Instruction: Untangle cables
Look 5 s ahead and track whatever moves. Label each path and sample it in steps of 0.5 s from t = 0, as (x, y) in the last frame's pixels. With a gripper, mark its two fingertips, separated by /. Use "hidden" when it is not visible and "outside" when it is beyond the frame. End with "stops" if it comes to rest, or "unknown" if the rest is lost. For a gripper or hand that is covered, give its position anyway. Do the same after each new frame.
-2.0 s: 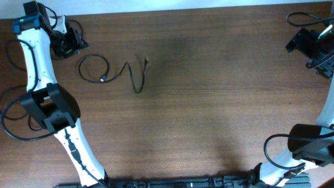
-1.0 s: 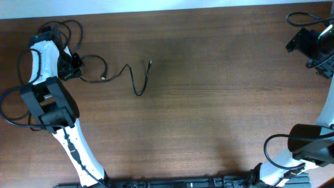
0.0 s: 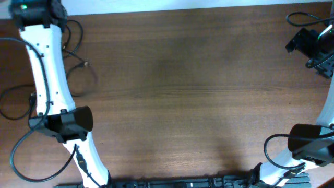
thin black cable with silver plug: (76, 72) (112, 85) (108, 80) (107, 78) (104, 77) (103, 77) (104, 77) (93, 75) stops
robot's left gripper: (36, 30)/(36, 30) (89, 59)/(89, 59) (69, 29)/(69, 29) (73, 62)/(92, 57) (93, 52)/(103, 49) (117, 77)/(124, 74) (130, 90)/(140, 89) (124, 84)/(124, 84) (105, 40)/(120, 34) (46, 49)/(63, 35) (39, 62)/(56, 47)

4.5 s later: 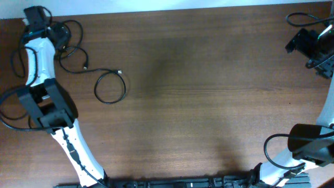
coiled black cable: (59, 40) (59, 40) (59, 41) (51, 44) (42, 48) (34, 50) (34, 47) (33, 43) stops
robot's left gripper: (46, 49)/(63, 35) (39, 62)/(56, 47) (49, 59)/(51, 57) (8, 70)/(8, 70) (25, 66)/(25, 66) (40, 81)/(40, 81) (34, 71)/(34, 71) (27, 49)/(27, 49) (64, 55)/(64, 55) (82, 96)/(82, 96) (86, 91)/(86, 91)

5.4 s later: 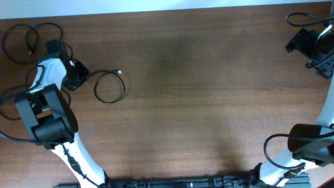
robot's left gripper: (85, 82)/(85, 82) (86, 69)/(86, 69) (122, 77)/(122, 77) (128, 91)/(128, 91) (119, 94)/(119, 94) (113, 67)/(113, 67) (82, 66)/(112, 55) stops
robot's right gripper: (290, 52)/(315, 71) (290, 52)/(315, 71) (290, 52)/(315, 71) (290, 52)/(315, 71) (290, 52)/(315, 71) (290, 52)/(315, 71) (282, 50)/(306, 70) (235, 66)/(264, 71) (219, 97)/(249, 91) (225, 96)/(257, 90) (246, 110)/(277, 108)

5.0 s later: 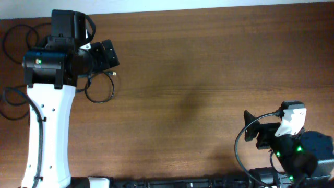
robot's left gripper: (82, 66)/(112, 55) (82, 66)/(112, 55) (82, 66)/(112, 55) (82, 66)/(112, 55) (82, 66)/(112, 55) (82, 66)/(112, 55) (86, 86)/(117, 80) (91, 110)/(122, 114) (89, 118)/(118, 119) (91, 108)/(119, 109) (90, 110)/(118, 110)
robot's right gripper: (246, 110)/(277, 108) (241, 105)/(270, 102) (236, 102)/(264, 97) (236, 104)/(263, 100) stops

